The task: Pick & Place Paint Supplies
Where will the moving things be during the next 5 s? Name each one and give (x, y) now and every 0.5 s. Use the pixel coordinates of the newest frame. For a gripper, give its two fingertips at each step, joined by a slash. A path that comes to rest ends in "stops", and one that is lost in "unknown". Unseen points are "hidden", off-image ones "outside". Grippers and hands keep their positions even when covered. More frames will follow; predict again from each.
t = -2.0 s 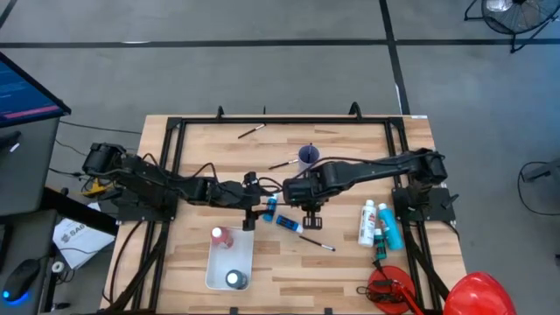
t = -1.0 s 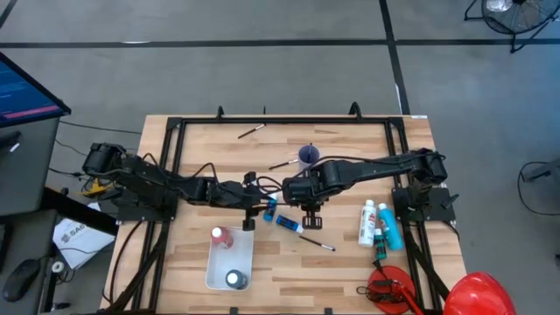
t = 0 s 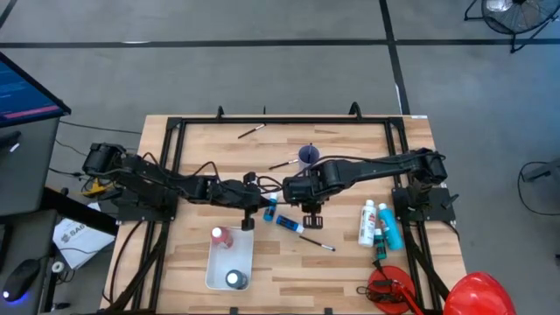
thin dark paintbrush: (282, 203) (282, 202) (284, 200) (267, 187) (249, 180) (248, 173) (245, 165) stops
robot's left gripper: (272, 203)/(272, 203) (271, 203)/(271, 203) (271, 202)/(271, 202) (264, 193)/(264, 193) (240, 190)/(240, 190) (243, 181)/(243, 182) (239, 177)/(240, 177) (235, 180)/(235, 180) stops
robot's right gripper: (305, 207)/(305, 202) (312, 203)/(312, 192) (293, 203)/(291, 190) (300, 200)/(297, 186) (281, 186)/(280, 172) (255, 179)/(256, 167) (253, 183)/(253, 172) (253, 170)/(254, 161) (251, 166)/(252, 157) stops

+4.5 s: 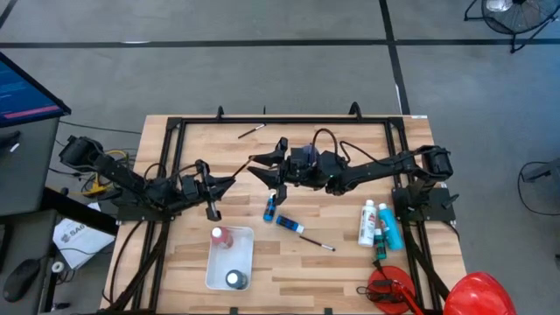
thin dark paintbrush: (242, 168) (242, 168) (242, 169) (242, 169) (242, 170) (243, 169) (262, 161) (286, 152) (303, 149) (313, 151) (310, 153)
robot's left gripper: (236, 179)/(236, 180) (236, 181)/(236, 181) (236, 181)/(236, 181) (236, 181)/(236, 181) (236, 180)/(236, 181) (230, 163)/(237, 179) (226, 158)/(238, 177) stops
robot's right gripper: (248, 166)/(249, 157) (248, 164)/(249, 156) (248, 162)/(249, 158) (248, 162)/(249, 158) (248, 161)/(248, 161) (248, 161)/(248, 161) (267, 151)/(267, 151) (280, 148)/(280, 148) (315, 139)/(315, 139) stops

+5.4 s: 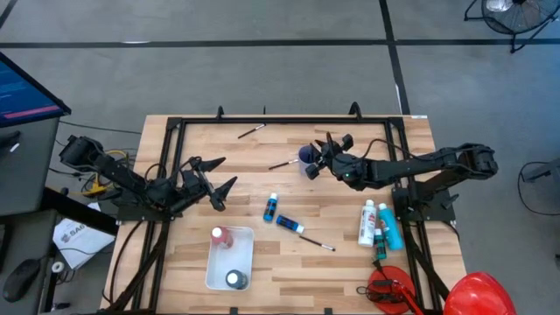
robot's left gripper: (227, 159)/(237, 177) (227, 159)/(237, 177) (227, 159)/(237, 177) (226, 156)/(238, 174) (227, 149)/(241, 163) (226, 126)/(236, 135) (248, 116)/(257, 125) (252, 130)/(259, 139) (243, 123)/(252, 132) (224, 127)/(236, 129) (235, 123)/(248, 124)
robot's right gripper: (311, 144)/(315, 141) (309, 146)/(315, 141) (310, 145)/(316, 140) (308, 152)/(314, 146) (307, 161)/(312, 155) (299, 181)/(302, 172) stops

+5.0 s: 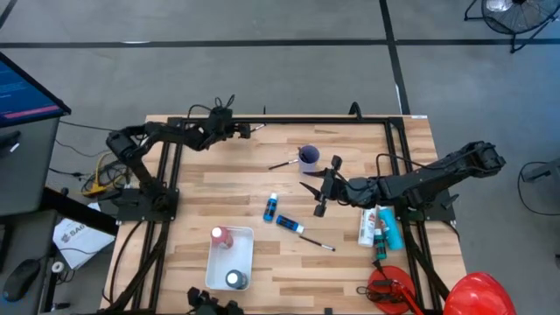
black paintbrush with silver ferrule: (252, 131) (252, 131) (252, 131) (252, 131) (253, 132) (259, 138) (270, 148) (280, 157) (284, 159) stops
robot's left gripper: (235, 123)/(248, 124) (240, 127)/(252, 129) (240, 130)/(252, 133) (243, 132)/(254, 137) (246, 135)/(257, 141) (253, 144)/(262, 151) (263, 158)/(270, 168) (269, 170)/(275, 182) (269, 155)/(277, 166) (278, 149)/(286, 160) (289, 165)/(296, 177)

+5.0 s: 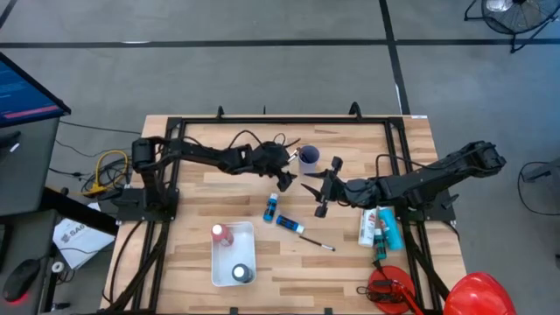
black paintbrush with silver ferrule: (287, 159) (287, 159) (287, 159) (287, 159) (287, 159) (287, 159) (285, 160) (284, 163) (283, 170) (279, 178) (278, 179)
robot's left gripper: (289, 165)/(296, 177) (295, 186)/(299, 200) (281, 155)/(291, 164) (280, 160)/(288, 168) (279, 162)/(287, 170) (278, 164)/(283, 168) (277, 164)/(280, 167) (278, 165)/(279, 167) (278, 168)/(279, 168) (280, 170)/(282, 172) (282, 168)/(284, 171)

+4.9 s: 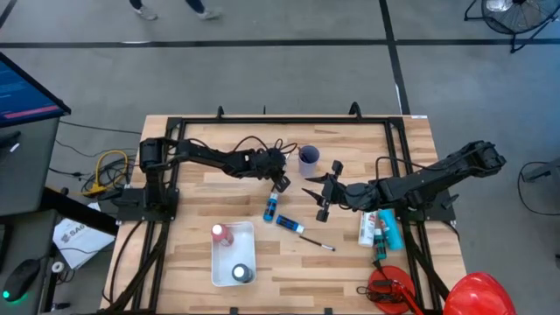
black paintbrush with silver ferrule: (278, 179) (278, 179) (278, 178) (277, 177) (277, 175) (276, 175) (275, 175) (275, 181) (276, 188) stops
robot's left gripper: (282, 168)/(284, 171) (282, 168)/(285, 170) (282, 167)/(284, 169) (282, 166)/(284, 169) (280, 169)/(283, 171) (280, 168)/(282, 170) (280, 172)/(280, 172) (281, 178)/(281, 178) (286, 185)/(286, 185) stops
robot's right gripper: (302, 188)/(305, 180) (302, 188)/(305, 180) (302, 188)/(305, 180) (302, 188)/(305, 180) (302, 188)/(305, 180) (302, 188)/(305, 180) (302, 188)/(305, 180) (302, 190)/(305, 182) (304, 200)/(307, 193) (300, 205)/(303, 199) (312, 195)/(313, 189)

